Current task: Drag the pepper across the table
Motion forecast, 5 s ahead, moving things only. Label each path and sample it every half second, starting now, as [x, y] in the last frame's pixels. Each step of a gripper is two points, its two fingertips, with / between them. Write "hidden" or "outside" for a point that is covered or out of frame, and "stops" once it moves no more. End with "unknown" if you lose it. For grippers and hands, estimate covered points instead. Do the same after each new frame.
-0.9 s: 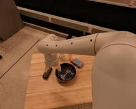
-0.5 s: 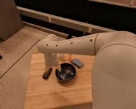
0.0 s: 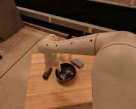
robot's right gripper: [47, 72]/[60, 70] [47, 72]/[60, 70] [47, 72]/[60, 70] [49, 67]/[62, 66] [53, 58]/[65, 57] [61, 54]/[72, 54] [61, 54]/[72, 53] [65, 56]/[76, 54] [65, 55]/[76, 53] [70, 56]/[80, 55] [68, 57]/[77, 56]

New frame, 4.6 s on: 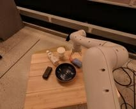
red chili pepper: [71, 57] [71, 57] [71, 57] [71, 57] [71, 57] [71, 57] [71, 57] [71, 57] [72, 56] [73, 53] [69, 47]
robot's right gripper: [70, 56]/[80, 55] [67, 57]/[76, 55] [66, 56]/[75, 54] [66, 52]/[75, 51] [66, 57]/[75, 56] [66, 58]/[74, 56] [67, 59]/[74, 58] [70, 57]/[71, 57] [72, 56]/[72, 56] [72, 52]/[73, 52] [67, 45]/[68, 45]

